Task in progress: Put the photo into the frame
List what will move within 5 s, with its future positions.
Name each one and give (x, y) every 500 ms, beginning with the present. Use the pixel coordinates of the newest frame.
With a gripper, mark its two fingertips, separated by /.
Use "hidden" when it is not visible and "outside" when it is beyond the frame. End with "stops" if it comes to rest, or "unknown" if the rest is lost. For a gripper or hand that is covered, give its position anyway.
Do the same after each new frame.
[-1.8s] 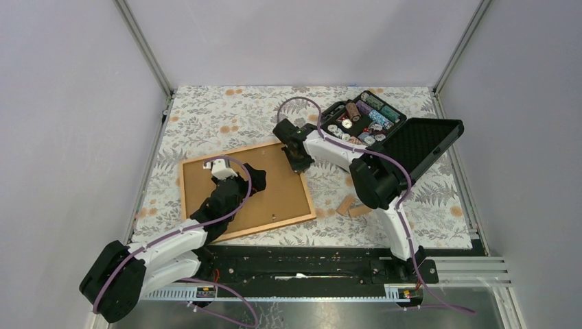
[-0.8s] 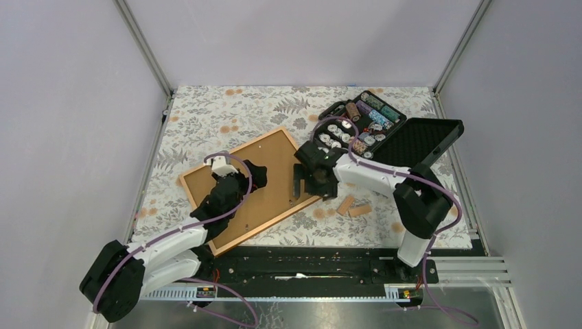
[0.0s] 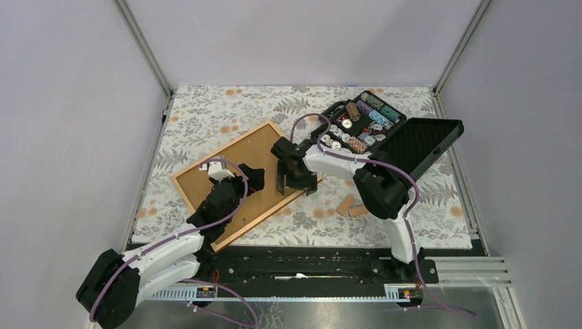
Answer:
robot's right gripper: (285, 193)/(307, 194) (287, 180)/(300, 180) (290, 157)/(298, 156) (285, 157)/(304, 153) (284, 157)/(300, 155) (290, 155)/(294, 155) (289, 155)/(293, 155) (285, 167)/(305, 164) (278, 202)/(293, 197) (281, 198)/(289, 195) (281, 197)/(289, 196)

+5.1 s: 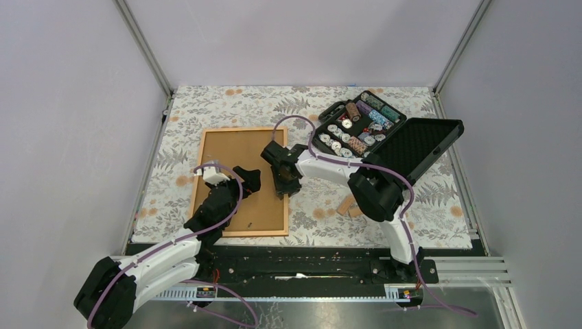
wooden picture frame: (241, 181) (241, 181) (240, 181) (239, 180) (249, 163) (247, 161) (247, 161) (241, 161) (238, 167) (237, 176) (237, 176)
robot's right gripper: (282, 197)/(289, 195) (283, 196)/(288, 198) (280, 192)/(289, 194) (283, 191)/(287, 191) (291, 156)/(294, 154) (293, 161)/(311, 157) (282, 181)/(300, 188) (291, 179)/(294, 182) (299, 167)/(306, 168) (292, 174)/(310, 173) (288, 179)/(303, 178)

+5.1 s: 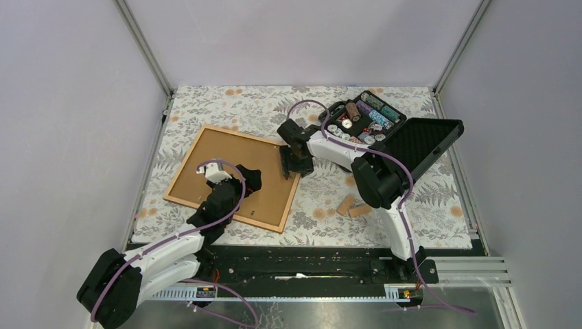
robot's right gripper: (288, 178)/(302, 177) (290, 175)/(296, 176) (285, 175)/(289, 177) (278, 185)/(294, 185) (302, 174)/(302, 174) (293, 153)/(312, 144) (292, 186)/(316, 185) (285, 188)/(306, 190) (287, 186)/(303, 187) (293, 175)/(295, 175) (295, 163)/(298, 163)

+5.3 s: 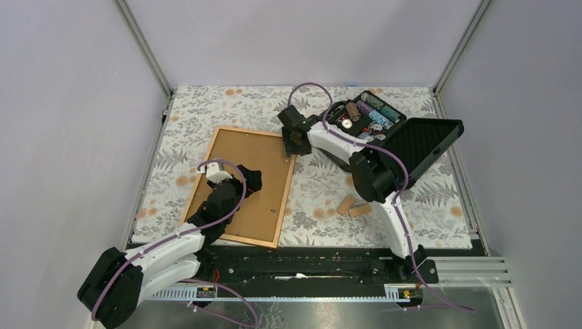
wooden picture frame: (241, 185) (241, 185) (241, 185) (243, 185) (243, 185) (244, 185) (258, 177) stops
robot's right gripper: (288, 156)/(301, 155) (285, 159)/(302, 158) (290, 158)/(295, 158) (287, 157)/(299, 158) (285, 182)/(303, 178) (288, 185)/(293, 183) (294, 163)/(310, 160) (300, 184)/(316, 180) (297, 187)/(311, 182) (302, 186)/(309, 184) (304, 186)/(308, 185)

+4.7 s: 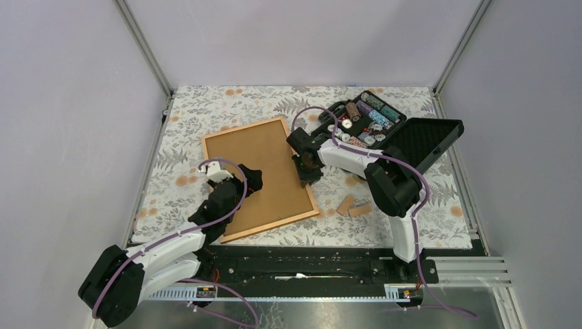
wooden picture frame: (257, 177) (255, 178) (252, 178) (242, 178) (242, 174) (241, 174) (239, 177) (239, 184) (239, 180) stops
robot's left gripper: (240, 179)/(259, 170) (240, 179)/(259, 170) (240, 179)/(260, 170) (240, 179)/(260, 170) (240, 179)/(260, 170) (240, 178)/(259, 170) (240, 178)/(260, 170) (241, 179)/(261, 171) (244, 178)/(264, 170) (240, 160)/(262, 153) (207, 152)/(234, 143)
robot's right gripper: (304, 186)/(308, 185) (297, 188)/(314, 183) (304, 193)/(306, 193) (294, 169)/(298, 166) (293, 177)/(316, 171) (290, 185)/(311, 192) (301, 169)/(302, 170) (300, 161)/(300, 161) (300, 161)/(304, 164) (299, 165)/(320, 165) (298, 193)/(315, 177)

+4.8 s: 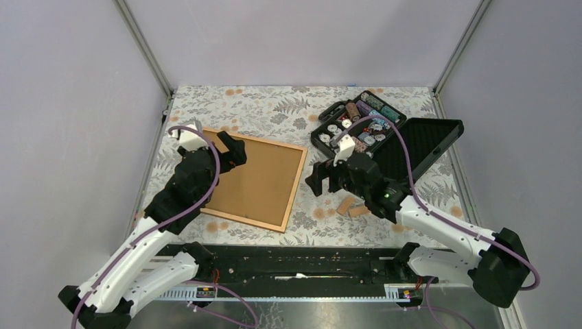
wooden picture frame: (240, 176) (240, 176) (240, 176) (240, 175) (244, 169) (249, 164) (252, 160) (252, 157) (243, 156) (238, 157) (237, 157)
robot's left gripper: (216, 150)/(242, 141) (209, 158)/(236, 149) (212, 163)/(239, 156) (210, 167)/(237, 159) (215, 172)/(238, 159) (232, 198)/(244, 180) (242, 196)/(248, 183) (239, 185)/(242, 180) (222, 166)/(227, 162) (209, 158)/(213, 154) (208, 157)/(212, 154)
robot's right gripper: (306, 179)/(327, 169) (285, 240)/(287, 212) (265, 231)/(268, 216) (264, 223)/(265, 218) (267, 216)/(267, 216) (261, 207)/(262, 207) (261, 205)/(261, 205) (250, 204)/(265, 192) (263, 209)/(275, 182) (262, 225)/(271, 197) (244, 226)/(262, 202)

